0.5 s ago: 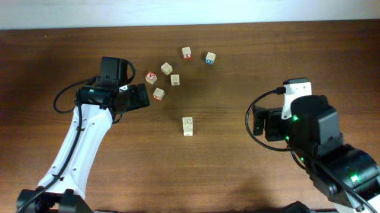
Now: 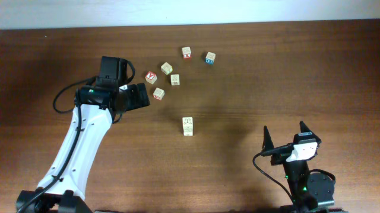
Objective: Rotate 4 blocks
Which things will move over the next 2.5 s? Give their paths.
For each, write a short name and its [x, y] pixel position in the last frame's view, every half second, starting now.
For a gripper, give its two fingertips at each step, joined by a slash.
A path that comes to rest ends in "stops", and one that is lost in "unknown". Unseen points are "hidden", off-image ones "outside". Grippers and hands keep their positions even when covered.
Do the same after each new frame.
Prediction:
robot's left gripper: [114, 103]/[143, 96] [114, 103]/[143, 96] [101, 98]/[134, 93] [99, 129]/[131, 127] [101, 132]/[134, 136] [101, 132]/[134, 136]

